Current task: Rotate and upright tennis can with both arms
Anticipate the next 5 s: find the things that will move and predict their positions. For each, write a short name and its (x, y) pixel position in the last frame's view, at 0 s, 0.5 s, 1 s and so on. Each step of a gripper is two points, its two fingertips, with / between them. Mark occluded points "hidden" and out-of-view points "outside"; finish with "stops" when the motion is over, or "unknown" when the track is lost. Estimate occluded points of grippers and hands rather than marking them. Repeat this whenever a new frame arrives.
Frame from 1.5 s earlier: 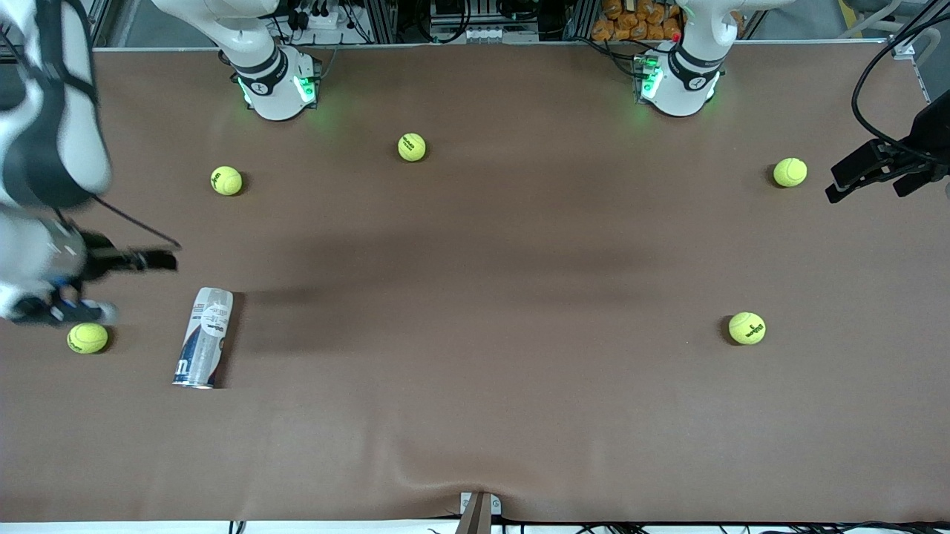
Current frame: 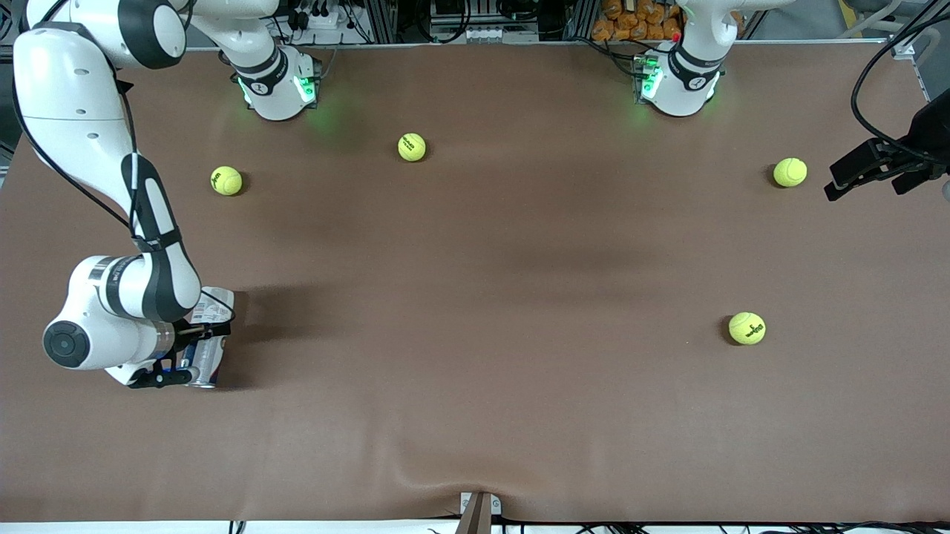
white and blue tennis can: (203, 338) (205, 338) (248, 349) (369, 320) (464, 286) (477, 278) (476, 283) (475, 262) (473, 241) (473, 228) (473, 243)
left gripper: (230, 329)/(180, 332) (229, 332)/(184, 334) (270, 338)/(228, 347) (385, 304)/(358, 333) (476, 270)/(469, 303) (479, 264)/(482, 296) (473, 269)/(474, 298) (377, 279)/(373, 283) (280, 289)/(272, 269) (165, 262)/(157, 241) (129, 216)/(120, 197)
right gripper: (827, 197)/(833, 177) (827, 197)/(833, 177) (827, 197)/(833, 177) (826, 197)/(832, 177) (825, 198)/(830, 177) (828, 200)/(833, 179) (824, 204)/(830, 183) (808, 211)/(814, 193) (793, 218)/(799, 202) (745, 220)/(752, 209) (724, 223)/(724, 214)

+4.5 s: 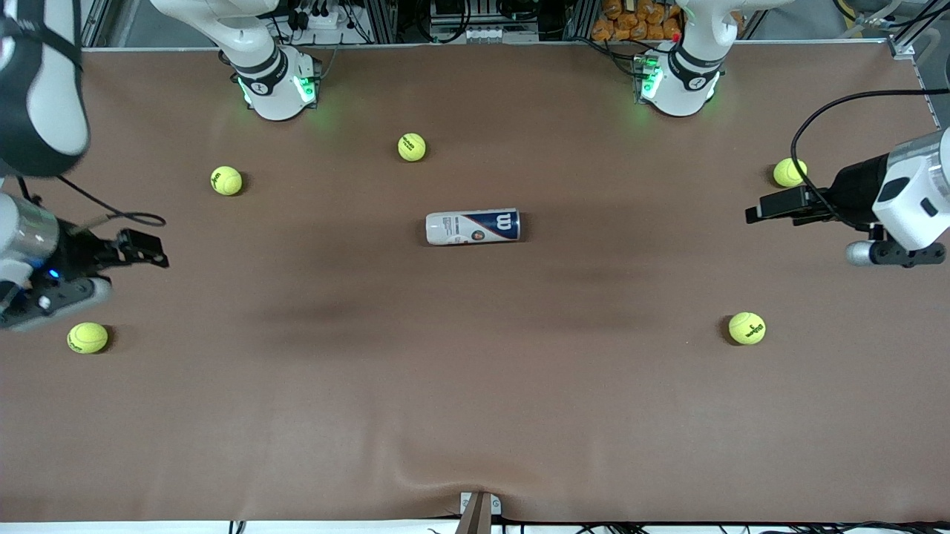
left gripper: (168, 266)/(160, 245) (131, 219)/(122, 200) (120, 197)/(112, 178) (110, 176)/(102, 157) (100, 170)/(92, 150) stops
right gripper: (747, 220)/(754, 209) (726, 222)/(726, 213) (695, 226)/(694, 216) (665, 230)/(661, 219) (624, 230)/(619, 216) (591, 231)/(588, 216) (567, 234)/(564, 218) (542, 234)/(540, 218) (518, 233)/(515, 218) (506, 234)/(504, 222) (500, 237)/(499, 230)

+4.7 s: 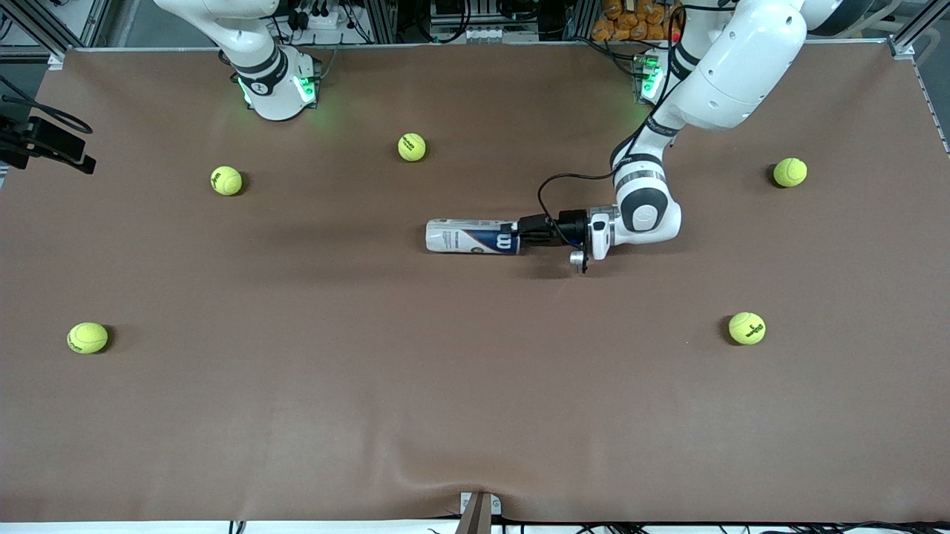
white and blue tennis can: (473, 237) (470, 239) (466, 246) (462, 252) (478, 258) (502, 261) (494, 246) (492, 231) (488, 219) (479, 223) (475, 227)
right gripper: (502, 236)/(500, 225) (498, 238)/(498, 232) (491, 245)/(491, 239) (483, 253)/(483, 247) (491, 258)/(491, 253) (504, 261)/(503, 255) (488, 243)/(483, 236) (485, 227)/(489, 220) (477, 213)/(488, 207) (469, 213)/(479, 207) (464, 216)/(479, 208)

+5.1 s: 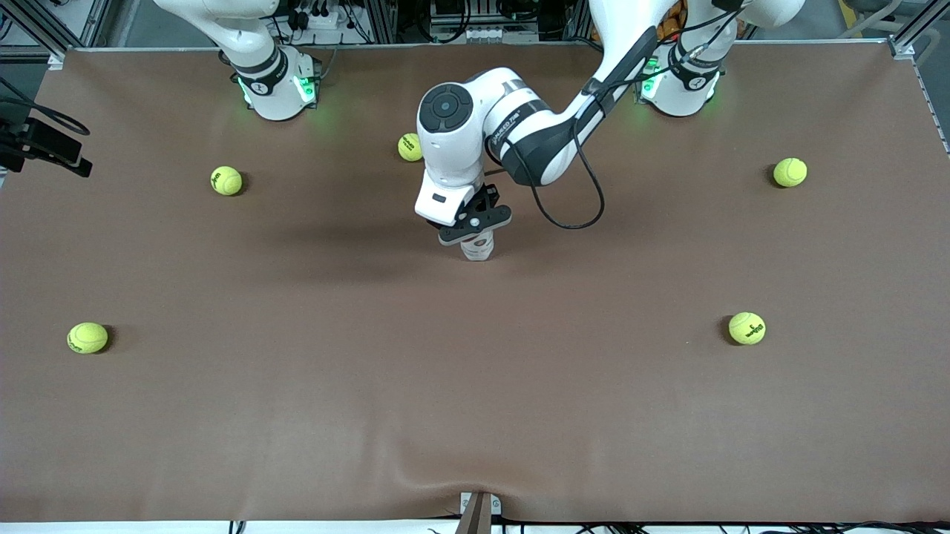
right gripper: (462, 217)/(481, 208) (435, 228)/(495, 199) (441, 239)/(509, 205) (474, 246)/(557, 219) (565, 286)/(659, 272) (642, 307)/(738, 304) (708, 259)/(796, 251) (745, 203)/(819, 192) (779, 195)/(813, 176) (801, 207)/(807, 183) (803, 205)/(808, 182)

